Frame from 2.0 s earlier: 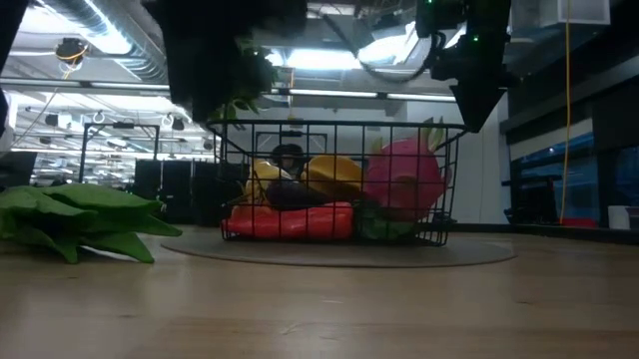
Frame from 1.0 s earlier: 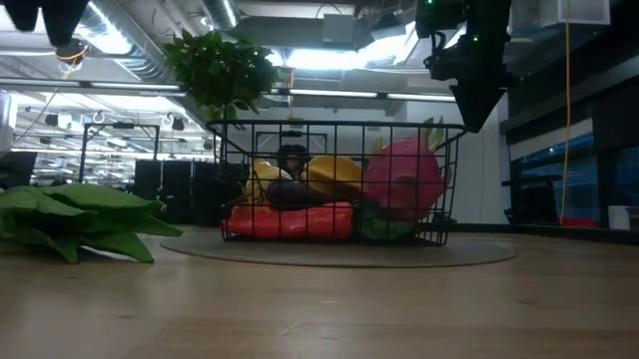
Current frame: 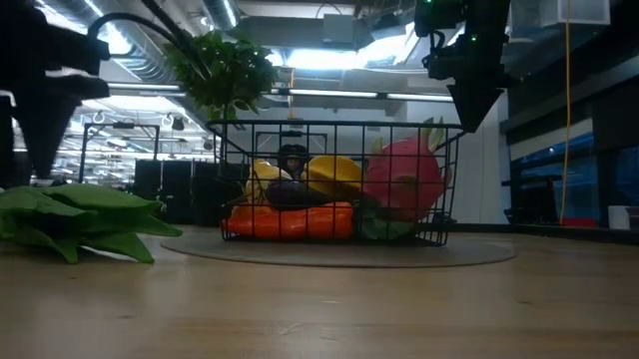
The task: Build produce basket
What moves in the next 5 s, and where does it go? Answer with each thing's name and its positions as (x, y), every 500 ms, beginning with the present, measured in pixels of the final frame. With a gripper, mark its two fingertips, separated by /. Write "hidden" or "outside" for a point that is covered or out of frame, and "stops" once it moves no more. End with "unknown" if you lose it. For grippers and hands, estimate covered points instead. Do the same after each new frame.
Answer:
corn in green husk: (60, 218) (60, 226) (30, 224) (51, 169) (73, 114) (114, 65) (234, 40) (315, 72) (387, 119) stops
robot's left gripper: (51, 176)/(21, 182) (58, 208)/(30, 218) outside outside (27, 193)/(27, 193) (120, 7)/(120, 7) outside (320, 44)/(320, 44) (319, 44)/(319, 44) (311, 59)/(311, 58) (375, 104)/(374, 101)
robot's right gripper: (465, 135)/(468, 135) (464, 135)/(467, 135) (464, 135)/(467, 135) (464, 135)/(467, 135) (462, 134)/(466, 135) (463, 134)/(466, 135) (481, 119)/(485, 118) (504, 96)/(508, 95) (524, 100)/(528, 101) (566, 130)/(568, 133) (570, 139)/(571, 142)

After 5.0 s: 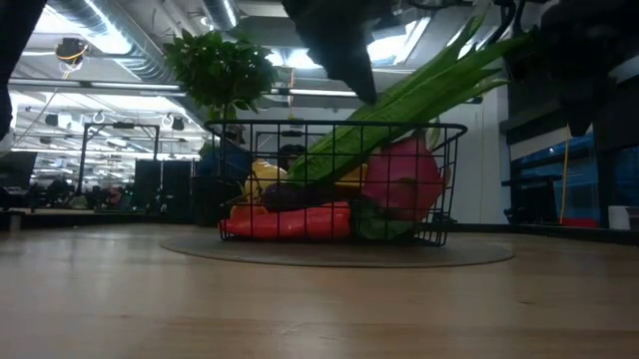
corn in green husk: (387, 119) (376, 138) (367, 138) (355, 133) (340, 131) (325, 129) (319, 130) (319, 133) (322, 149) (324, 159) (324, 159)
black wire basket: (335, 182) (335, 182) (335, 182) (333, 182) (330, 182) (326, 182) stops
round brown placemat: (337, 248) (337, 248) (337, 248) (335, 249) (332, 249) (328, 249) (325, 249) stops
robot's left gripper: (375, 104)/(374, 101) (386, 129)/(387, 128) (383, 136)/(384, 140) (371, 67)/(371, 67) (355, 78)/(355, 78) (351, 108)/(351, 108) (350, 134)/(351, 134) (352, 118)/(359, 117) (333, 108)/(342, 106) (298, 30)/(301, 23) (204, 10)/(205, 3)
robot's right gripper: (570, 139)/(571, 142) (570, 139)/(571, 142) (567, 139)/(567, 142) (564, 139)/(565, 142) (564, 139)/(565, 142) (564, 139)/(565, 142) (565, 139)/(566, 142) (566, 139)/(566, 142) (566, 139)/(567, 142) (561, 139)/(562, 142) (544, 113)/(544, 118)

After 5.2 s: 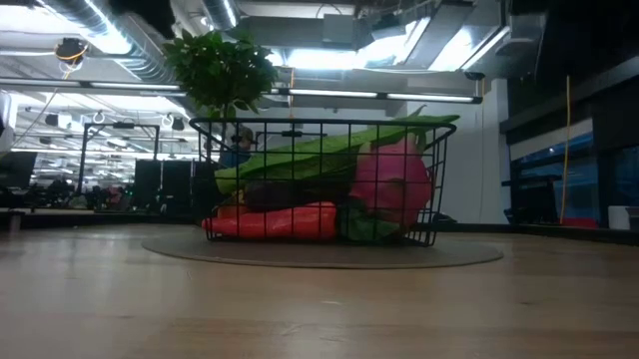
robot's left gripper: (178, 35)/(179, 23) (174, 50)/(160, 28) (171, 90)/(156, 72) (165, 108)/(148, 91) stops
robot's right gripper: (532, 90)/(531, 95) (500, 7)/(496, 15) outside outside (470, 92)/(466, 96) (526, 98)/(519, 101) (540, 70)/(532, 73) stops

